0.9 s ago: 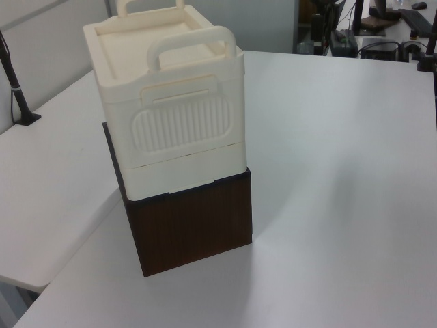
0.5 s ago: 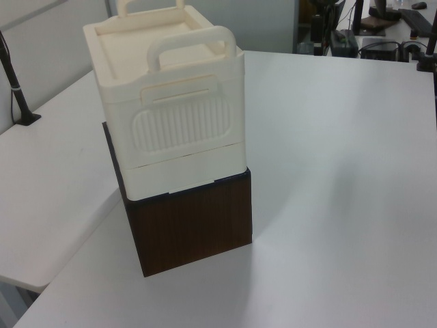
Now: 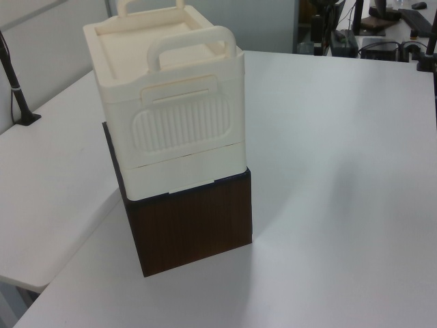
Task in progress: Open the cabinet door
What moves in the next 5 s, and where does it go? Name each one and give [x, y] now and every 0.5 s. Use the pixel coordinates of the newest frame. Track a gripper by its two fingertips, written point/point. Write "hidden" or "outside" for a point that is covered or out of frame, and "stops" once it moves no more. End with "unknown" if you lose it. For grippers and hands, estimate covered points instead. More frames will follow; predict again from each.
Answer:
cream plastic cabinet door: hidden hidden hidden hidden hidden hidden hidden hidden [236, 81] [247, 75] [252, 72]
gripper: [327, 41]/[319, 56] [315, 50]/[314, 64] [278, 67]/[283, 83] [257, 87]/[266, 106] [245, 92]/[252, 107] [243, 101]/[246, 107] [240, 99]/[244, 105] [240, 101]/[241, 104] [256, 97]/[258, 101] [295, 59]/[302, 71] [304, 27]/[312, 39]

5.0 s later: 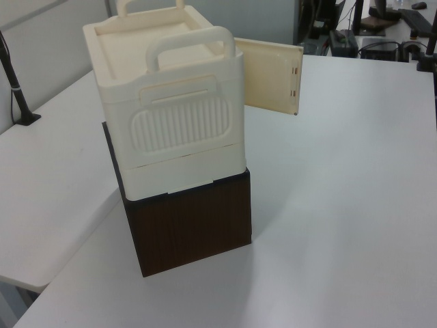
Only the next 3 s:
cream plastic cabinet door: [252, 72] [253, 71] [253, 69] [250, 59] [245, 52] [240, 50] [240, 50]
gripper: [304, 27]/[312, 39] [300, 37]/[314, 50] [290, 60]/[302, 74] [298, 46]/[304, 59] [315, 36]/[317, 49] [324, 39]/[319, 54] [325, 36]/[315, 50]

